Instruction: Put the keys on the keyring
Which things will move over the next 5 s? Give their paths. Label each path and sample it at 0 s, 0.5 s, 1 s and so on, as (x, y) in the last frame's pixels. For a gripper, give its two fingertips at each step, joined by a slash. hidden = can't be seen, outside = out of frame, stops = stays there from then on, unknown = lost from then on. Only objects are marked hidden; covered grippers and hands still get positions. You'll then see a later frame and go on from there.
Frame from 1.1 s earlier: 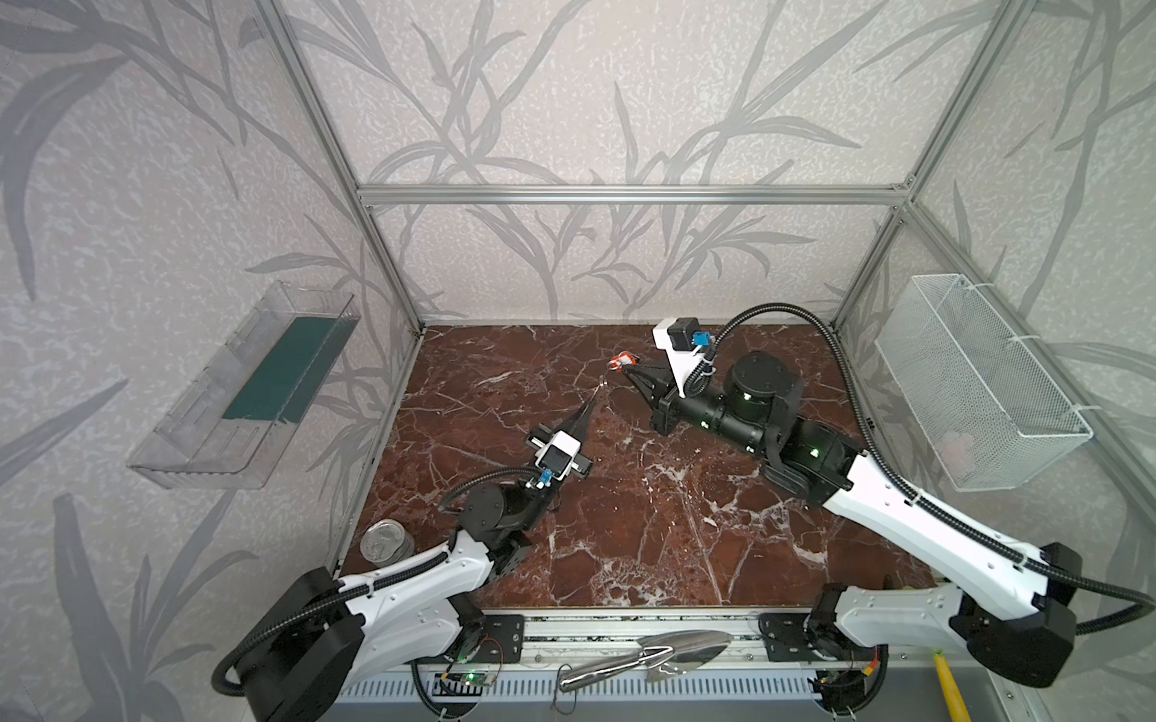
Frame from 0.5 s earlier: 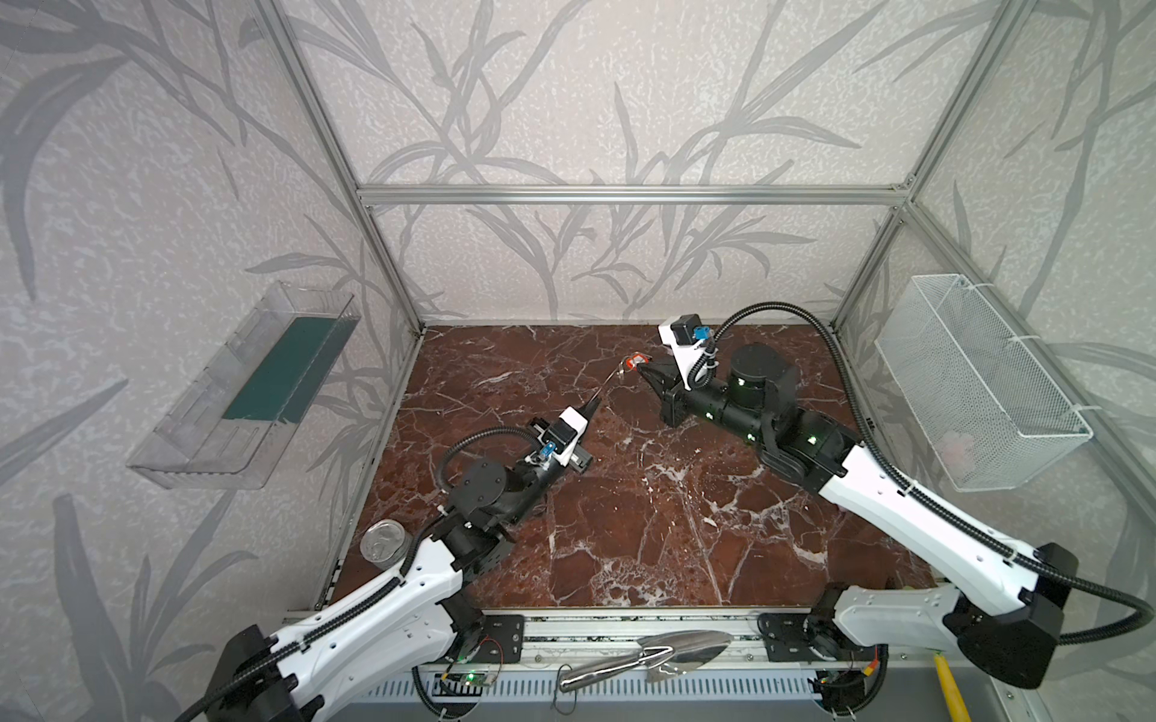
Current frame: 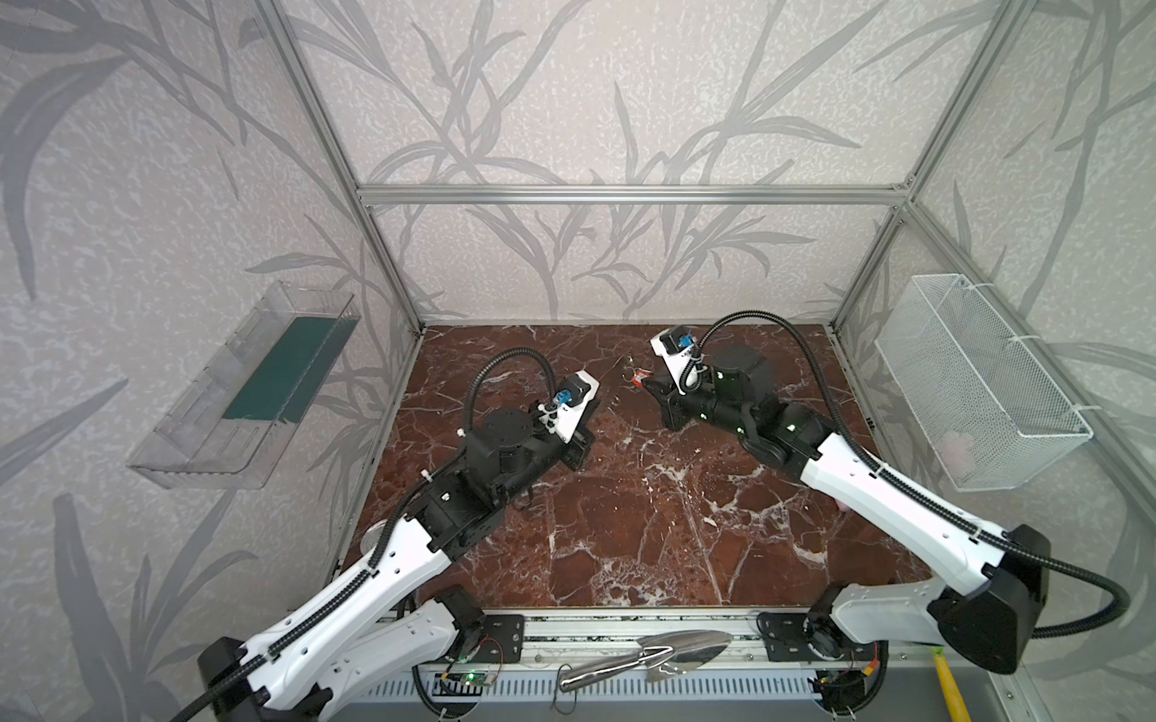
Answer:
grey metal keyring plate: (612, 383) (612, 386) (614, 390) (621, 386) (661, 393) (689, 404) (668, 417) (657, 423) stops
key with red tag: (639, 375) (639, 396) (638, 417) hidden hidden hidden (688, 426) stops
left gripper: (600, 397)/(603, 403) (605, 397)/(605, 404) (614, 395)/(610, 406) (621, 389)/(618, 400) (658, 388)/(658, 398) (685, 396)/(685, 405) (663, 403)/(663, 412) (644, 408)/(646, 417) (629, 412)/(630, 422) (594, 399)/(595, 415) (560, 387)/(560, 408)
right gripper: (647, 379)/(643, 383) (646, 398)/(643, 402) (641, 413)/(639, 419) (683, 418)/(689, 432) (721, 418)/(728, 436) stops

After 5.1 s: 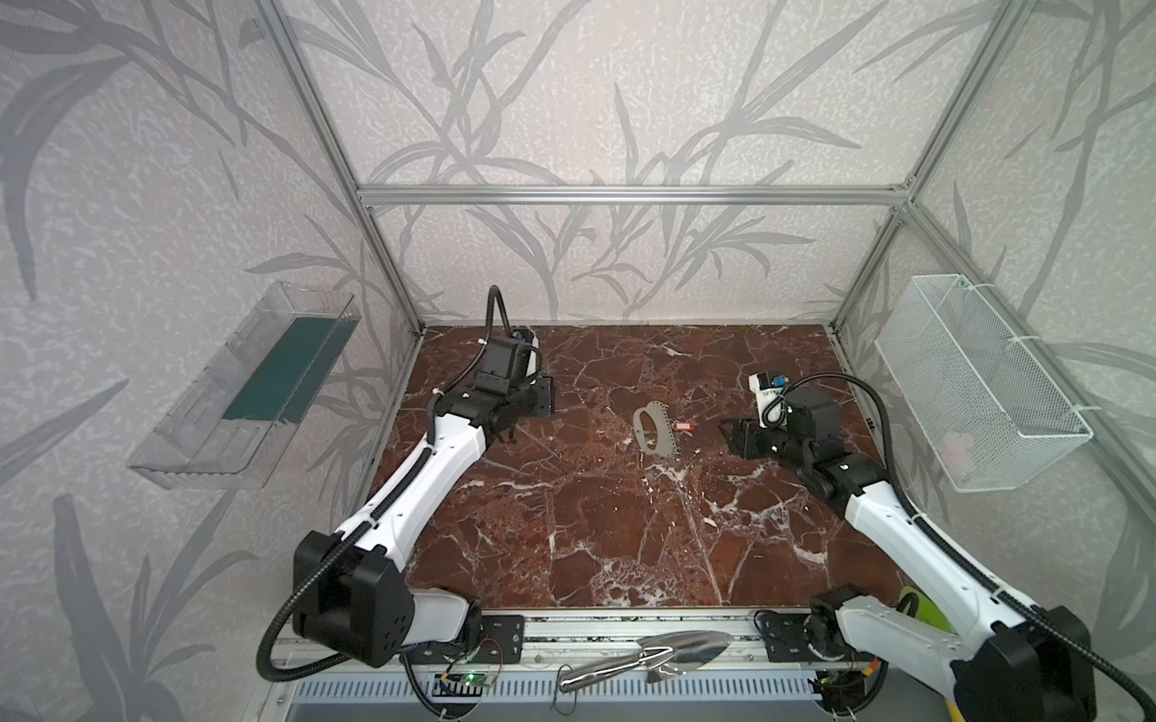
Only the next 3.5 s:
left gripper: (553, 384)/(553, 406) (544, 381)/(544, 408) (519, 398)/(521, 422) (501, 418)/(506, 441) stops

